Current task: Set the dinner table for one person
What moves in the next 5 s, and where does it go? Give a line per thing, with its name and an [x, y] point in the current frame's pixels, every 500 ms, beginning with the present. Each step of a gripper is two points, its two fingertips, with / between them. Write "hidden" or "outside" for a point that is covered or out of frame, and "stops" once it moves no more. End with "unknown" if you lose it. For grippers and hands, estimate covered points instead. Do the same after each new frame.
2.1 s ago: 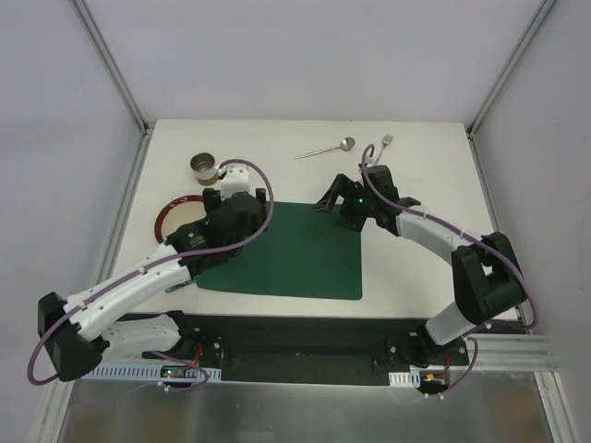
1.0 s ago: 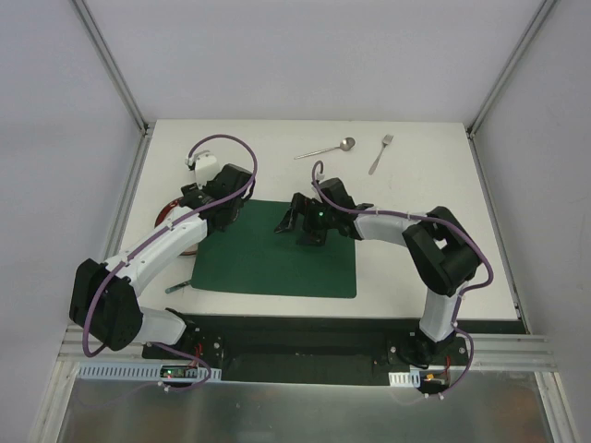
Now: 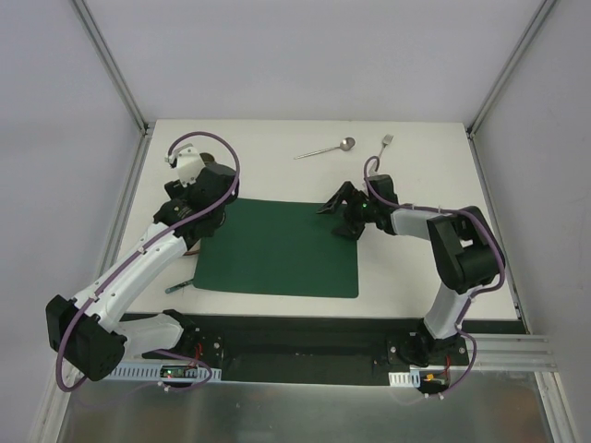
green placemat: [278, 247] [310, 241] [321, 237] [326, 231] stops
robot's left gripper: [190, 199]/[215, 188] [192, 199]/[218, 190] [195, 199]/[220, 190] [200, 200]/[225, 192] [210, 199]/[235, 192] [234, 205]/[258, 201] [252, 206]/[275, 204] [261, 213]/[284, 212] [264, 211]/[286, 209] [268, 213]/[290, 212] [268, 218]/[290, 216]
robot's right gripper: [318, 212]/[334, 230] [350, 207]/[365, 226] [358, 201]/[373, 221] [358, 190]/[375, 208] [358, 189]/[375, 208] [358, 189]/[375, 208] [367, 176]/[386, 193] [369, 188]/[389, 203] [372, 183]/[392, 198] stops

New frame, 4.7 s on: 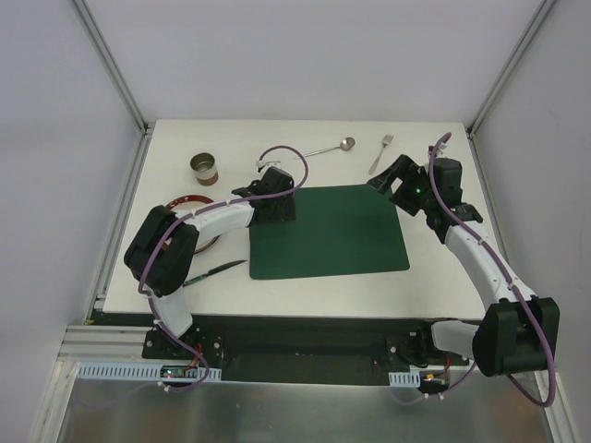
robot's left gripper: [268, 215]/[290, 215] [267, 221]/[289, 219] [269, 220]/[290, 219] [270, 221]/[291, 220] [271, 215]/[292, 214] [271, 214]/[292, 212] [271, 214]/[291, 212] [236, 178]/[260, 172] [170, 202]/[190, 186] [157, 252]/[168, 230] [170, 260]/[178, 237]
robot's right gripper: [370, 182]/[391, 197] [368, 181]/[389, 196] [372, 178]/[392, 193] [377, 176]/[396, 192] [385, 173]/[403, 189] [384, 172]/[402, 189] [383, 174]/[401, 190] [368, 194]/[386, 209] [329, 212]/[350, 221] [337, 220]/[357, 227] [345, 218]/[363, 227]

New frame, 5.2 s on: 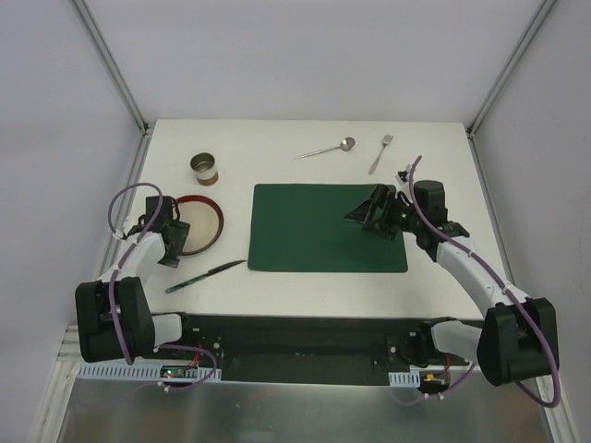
red-rimmed plate: [192, 225] [194, 221] [201, 210] [202, 210] [203, 211] [204, 212] [204, 212] [205, 212] [209, 212] [210, 211] [207, 207]
robot's left gripper: [177, 257]/[184, 236] [185, 250]/[189, 236] [191, 238]/[191, 238] [191, 236]/[191, 236] [192, 239]/[192, 239] [192, 240]/[192, 239] [191, 238]/[192, 238] [193, 238]/[193, 238] [196, 237]/[196, 236] [196, 235]/[196, 235] [195, 231]/[195, 231]
robot's right gripper: [346, 216]/[363, 227] [351, 212]/[367, 225] [351, 212]/[366, 226] [347, 207]/[362, 222] [315, 199]/[330, 214] [264, 195]/[281, 207] [244, 204]/[262, 215] [229, 212]/[247, 223] [221, 212]/[238, 223] [219, 208]/[235, 221] [217, 203]/[232, 217]

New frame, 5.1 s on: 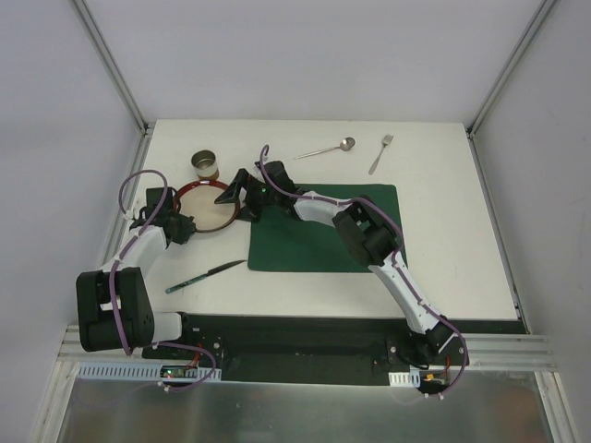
red-rimmed plate: [207, 206] [207, 205] [206, 205] [208, 205] [210, 208] [210, 212] [211, 215] [226, 205] [240, 196] [254, 194] [256, 194]
robot's left gripper: [195, 230]/[195, 230] [195, 229]/[196, 229] [195, 229]/[195, 229] [197, 230]/[197, 230] [200, 238]/[204, 233] [198, 241]/[209, 229] [192, 228]/[203, 217] [191, 229]/[201, 218] [193, 232]/[203, 222] [195, 232]/[205, 223] [199, 227]/[209, 219]
robot's right gripper: [216, 203]/[232, 217] [217, 204]/[231, 216] [227, 213]/[229, 215] [232, 215]/[232, 215] [234, 217]/[234, 217] [233, 218]/[234, 218] [236, 218]/[237, 218] [245, 210]/[245, 211] [267, 196]/[267, 196] [280, 195]/[280, 195] [281, 194]/[282, 194]

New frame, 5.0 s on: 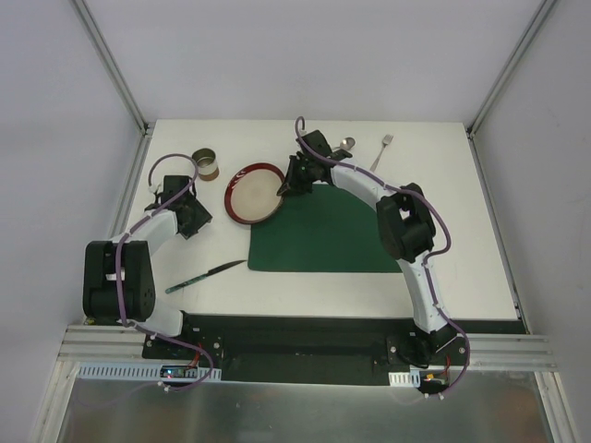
red-rimmed plate: [256, 194] [258, 195] [266, 190] [267, 190] [261, 187] [261, 186] [264, 185] [263, 185] [274, 189] [300, 208] [320, 225]
robot's left gripper: [198, 228]/[208, 220] [228, 208]/[235, 202] [239, 202]/[243, 199] [240, 201]/[244, 198] [239, 198]/[243, 195] [239, 197]/[243, 193] [241, 193]/[241, 192] [238, 191]/[238, 191] [247, 191]/[248, 191] [272, 205]/[272, 205] [294, 229]/[294, 229]
robot's right gripper: [281, 194]/[282, 194] [284, 195]/[284, 196] [289, 192]/[290, 192] [290, 192]/[290, 192] [285, 190]/[285, 191] [284, 191]/[284, 191] [286, 193]/[287, 193] [284, 192]/[285, 192] [297, 202]/[298, 203] [320, 225]/[321, 225] [345, 241]/[346, 241]

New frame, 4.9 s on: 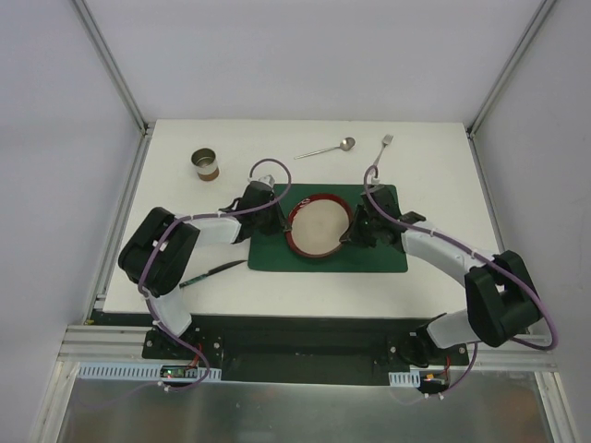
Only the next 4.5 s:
green placemat: [327, 228] [328, 228] [330, 226] [331, 224] [331, 222] [331, 222] [331, 221] [333, 221] [337, 221] [341, 221]
red-rimmed plate: [319, 225] [323, 225] [325, 223] [328, 220] [327, 219] [326, 218] [327, 217] [328, 217] [333, 217] [337, 217]
robot's left gripper: [291, 228]/[292, 227] [296, 227]/[297, 227] [294, 223]/[295, 223] [299, 218]/[300, 218] [299, 218]/[299, 218] [297, 218]/[298, 218] [298, 216]/[299, 216] [300, 214]/[301, 214] [304, 215]/[304, 215] [308, 217]/[308, 217]
robot's right gripper: [342, 240]/[343, 240] [350, 242]/[350, 242] [348, 239]/[348, 240] [351, 236]/[352, 236] [351, 236]/[352, 236] [349, 234]/[350, 234] [350, 233]/[351, 233] [348, 231]/[353, 234] [351, 230]/[358, 234] [356, 230]/[363, 234]

